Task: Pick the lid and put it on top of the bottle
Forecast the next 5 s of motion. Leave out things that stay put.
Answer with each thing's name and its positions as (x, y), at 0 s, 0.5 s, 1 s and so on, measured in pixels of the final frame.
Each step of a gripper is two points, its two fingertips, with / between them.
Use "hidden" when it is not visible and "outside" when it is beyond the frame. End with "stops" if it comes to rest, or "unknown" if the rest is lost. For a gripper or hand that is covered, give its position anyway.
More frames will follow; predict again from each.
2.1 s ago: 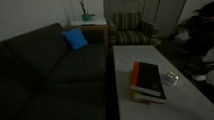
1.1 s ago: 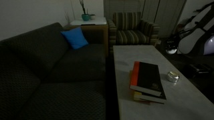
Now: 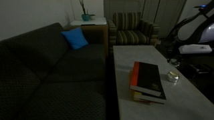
shiny silver lid: (174, 62) (173, 67) (173, 69) (174, 70) (174, 70) (174, 71) (176, 71) (176, 72) (176, 71) stops
gripper: (177, 61)/(168, 62) (176, 68)/(167, 67) (176, 70)/(167, 69) (179, 72)/(170, 71) (179, 72)/(170, 70) (179, 73)/(169, 71) (180, 73)/(171, 71) (181, 73)/(171, 71) (181, 73)/(171, 70) stops

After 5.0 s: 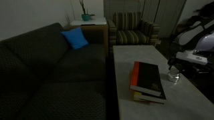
gripper: (179, 72)/(170, 70) (179, 72)/(170, 70) (179, 72)/(170, 70) (180, 72)/(171, 69) (180, 72)/(171, 69) (180, 73)/(171, 70) (180, 73)/(171, 70) (180, 73)/(171, 70) (182, 73)/(170, 69) (183, 72)/(169, 68) (179, 70)/(166, 65)

